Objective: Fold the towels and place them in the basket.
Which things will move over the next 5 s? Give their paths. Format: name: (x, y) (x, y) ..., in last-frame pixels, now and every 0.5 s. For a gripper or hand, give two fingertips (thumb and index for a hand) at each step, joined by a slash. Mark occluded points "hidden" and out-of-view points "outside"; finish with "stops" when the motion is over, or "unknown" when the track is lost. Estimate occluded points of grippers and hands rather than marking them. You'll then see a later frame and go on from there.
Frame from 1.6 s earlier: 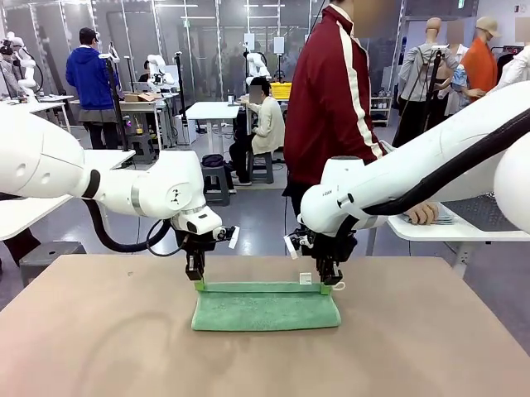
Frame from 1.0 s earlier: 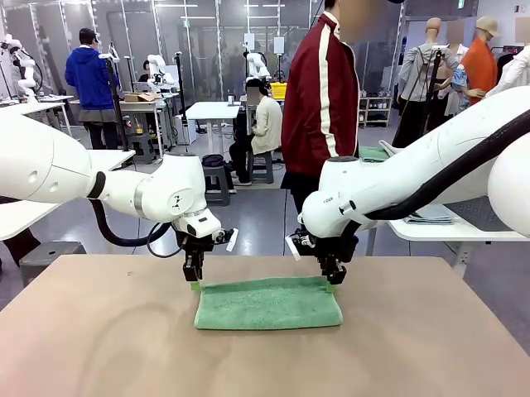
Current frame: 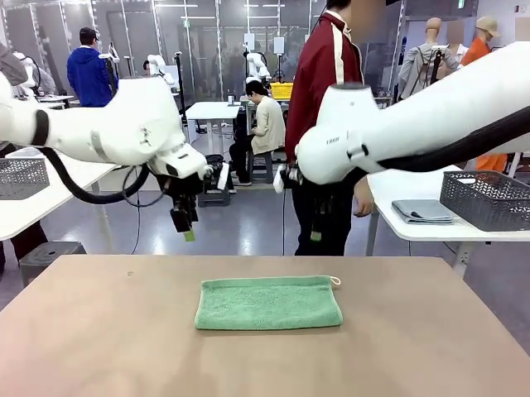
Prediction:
darker green towel: hidden hidden hidden (378, 151) (378, 146) (374, 161) (379, 158) (390, 147) (402, 136) (414, 125) (392, 150)
hand on the left: (369, 209)/(361, 216) (359, 207)/(352, 213) (349, 205)/(342, 211) (354, 213)/(345, 220) (371, 200)/(361, 208) outside (397, 139)/(402, 145) (407, 127)/(411, 133) (418, 113)/(424, 118) (429, 98)/(436, 104) (402, 136)/(405, 143)
hand on the right: outside outside outside (377, 145)/(384, 145) outside outside (383, 122)/(393, 125) (388, 114)/(396, 117) (393, 104)/(399, 108) (399, 93)/(403, 98) outside
robot's left gripper: (192, 241)/(197, 223) (170, 237)/(173, 219) (170, 243)/(174, 222) (158, 245)/(161, 224) (133, 252)/(140, 231) (124, 261)/(133, 240) stops
robot's right gripper: (319, 219)/(316, 239) (353, 231)/(327, 244) (349, 248)/(317, 248) (378, 274)/(351, 267) (376, 269)/(352, 262) (378, 269)/(353, 263) (361, 278)/(336, 268) (349, 301)/(322, 290) (346, 314)/(318, 307) (345, 308)/(317, 302) (338, 305)/(313, 300)

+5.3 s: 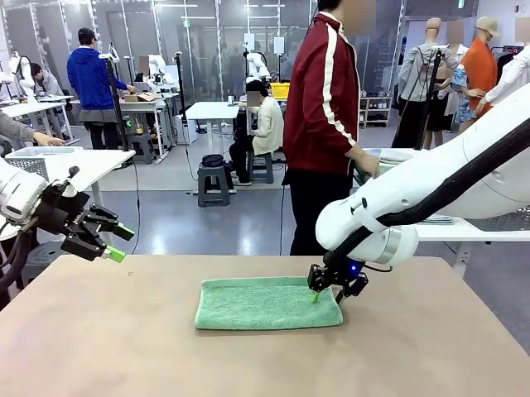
light green towel: (268, 304) (268, 304) (268, 304) (268, 304) (266, 304) (266, 304) (266, 304) (271, 304) (286, 304) (277, 304) (256, 298)
darker green towel: (369, 174) (374, 172) (379, 171) (377, 173) (378, 172) (381, 167) (383, 170) hidden hidden hidden hidden
hand on the left: (378, 166)/(377, 176) (393, 159)/(397, 167) (405, 157)/(409, 164) (397, 165)/(398, 173) (371, 171)/(371, 180) (349, 182)/(348, 191) (344, 191)/(342, 200) (340, 196)/(337, 204) outside outside outside
hand on the right: outside outside outside outside (373, 156)/(383, 160) (380, 147)/(391, 150) (392, 153)/(401, 156) (387, 164)/(395, 166) outside outside outside
robot's right gripper: (337, 305)/(314, 300) (335, 306)/(316, 302) (335, 307)/(316, 303) (334, 307)/(315, 304) (332, 307)/(313, 305) (327, 308)/(318, 307) (323, 307)/(321, 307) (328, 303)/(326, 303) (340, 294)/(338, 294) (310, 279)/(308, 279) (263, 269)/(261, 270)

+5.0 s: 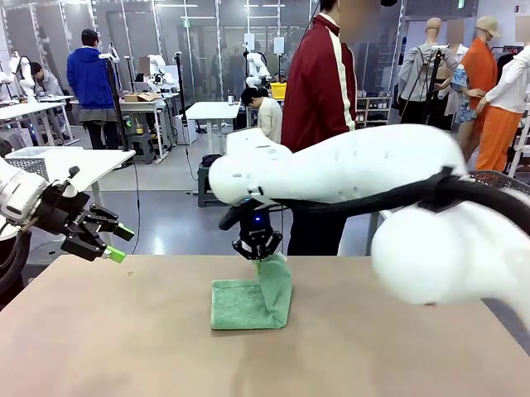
light green towel: (256, 298) (254, 299) (252, 300) (249, 301) (245, 302) (239, 304) stops
darker green towel: hidden hidden hidden (433, 194) (427, 203) (422, 206) (422, 206) (422, 206) (422, 206) (422, 206) hidden
hand on the left: outside outside outside (442, 190)/(438, 199) (440, 203)/(436, 213) outside outside outside (355, 233)/(350, 246) (358, 222)/(354, 234) outside
robot's right gripper: (263, 269)/(261, 270) (255, 273)/(253, 273) (254, 274)/(252, 274) (242, 282)/(240, 282) (235, 283)/(233, 284) (225, 287)/(223, 287) (229, 285)/(210, 287) (222, 272)/(193, 272) (224, 248)/(189, 247) (275, 286)/(237, 285) (291, 278)/(257, 272)

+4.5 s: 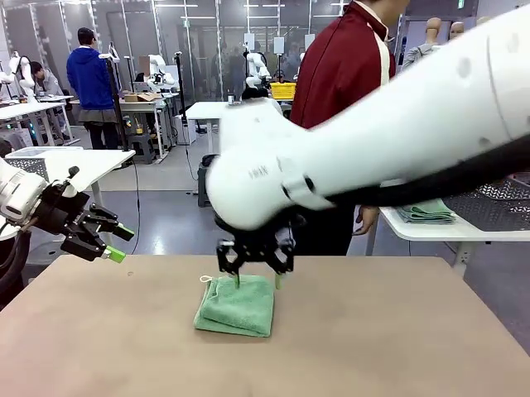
blue-gray towel: hidden hidden hidden hidden hidden (373, 148) (363, 162) (352, 179) (327, 175) (302, 172) (261, 173)
hand on the left: (358, 222)/(354, 234) outside outside outside outside outside outside (364, 157)/(362, 168) (334, 156)/(333, 166) (304, 155)/(303, 164) (264, 154)/(263, 163)
hand on the right: outside outside outside (373, 137)/(380, 139) (376, 132)/(385, 134) (380, 127)/(390, 128) (372, 136)/(378, 141) (362, 149)/(361, 157) (334, 149)/(335, 157) (307, 148)/(309, 157) (269, 151)/(272, 160)
robot's right gripper: (275, 286)/(237, 285) (291, 278)/(257, 272) (292, 284)/(259, 274) (293, 282)/(260, 272) (293, 282)/(260, 272) (294, 286)/(262, 276) (293, 307)/(263, 295) (289, 311)/(260, 300) (282, 306)/(254, 295) (272, 305)/(252, 297) (262, 302)/(259, 300)

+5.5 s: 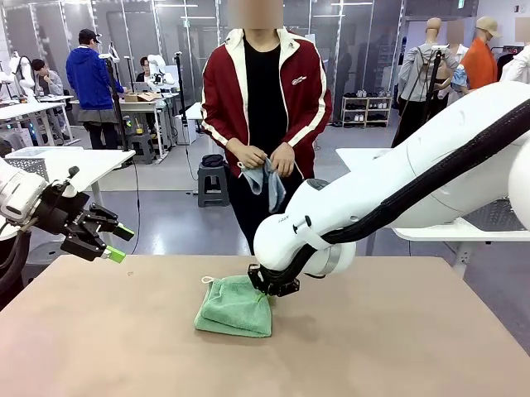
light green towel: (236, 307) (236, 307) (245, 305) (321, 303) (397, 301) (420, 300) (424, 298) (427, 293) (431, 291) (432, 298) (432, 298)
blue-gray towel: (265, 180) (280, 179) (286, 187) (289, 201) (292, 216) (274, 233) (254, 240) (247, 243) (259, 248) (271, 249) (278, 250)
hand on the left: (265, 156)/(263, 165) (282, 157)/(277, 165) (288, 164)/(283, 170) (280, 181)/(277, 188) (272, 198)/(270, 205) (243, 207)/(240, 215) (219, 215)/(216, 223) (212, 221)/(208, 228) (224, 219)/(220, 227) (239, 220)/(234, 227) (246, 221)/(241, 228)
hand on the right: (272, 160)/(273, 169) (301, 176)/(302, 184) outside outside (325, 198)/(329, 208) (305, 203)/(307, 213) (284, 207)/(287, 216) (278, 210)/(281, 220) (292, 216)/(295, 225) (307, 218)/(309, 228) (315, 219)/(316, 229)
robot's right gripper: (262, 301)/(260, 300) (262, 301)/(260, 300) (271, 297)/(269, 296) (343, 281)/(340, 281) (415, 281)/(412, 281) (439, 280)/(436, 280) (439, 280)/(436, 280) (444, 275)/(442, 275) (454, 275)/(439, 272) (463, 267)/(438, 263) (462, 219)/(428, 214)

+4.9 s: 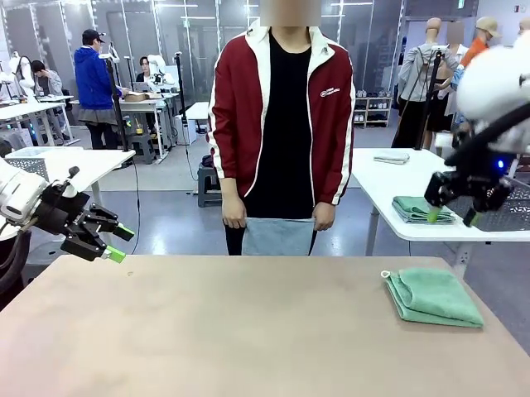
blue-gray towel: (277, 250) (281, 251) (279, 251) (272, 252) (259, 236) (245, 220) (241, 223) (249, 305) (250, 323) stops
hand on the left: (245, 221)/(240, 227) (248, 221)/(244, 228) (247, 221)/(243, 227) (240, 220)/(236, 227) (216, 200)/(214, 210) (192, 179)/(192, 193) (169, 152)/(170, 169) (183, 248)/(187, 265) (193, 270)/(195, 290) (203, 252)/(206, 267) (260, 239)/(271, 246)
hand on the right: (314, 218)/(316, 229) (317, 219)/(319, 229) (315, 218)/(316, 228) (307, 221)/(309, 230) (306, 202)/(305, 216) (304, 183)/(302, 201) (309, 151)/(307, 174) (311, 266)/(324, 273) (310, 293)/(324, 296) (328, 247)/(346, 258) (317, 219)/(325, 224)
robot's left gripper: (123, 259)/(132, 238) (123, 259)/(132, 238) (123, 259)/(132, 238) (123, 259)/(132, 238) (119, 252)/(128, 232) (60, 192)/(70, 172) (49, 182)/(61, 162) stops
robot's right gripper: (464, 228)/(432, 223) (454, 211)/(417, 207) (455, 210)/(418, 206) (455, 210)/(418, 206) (460, 204)/(423, 199) (506, 135)/(464, 129) (516, 118)/(473, 112) stops

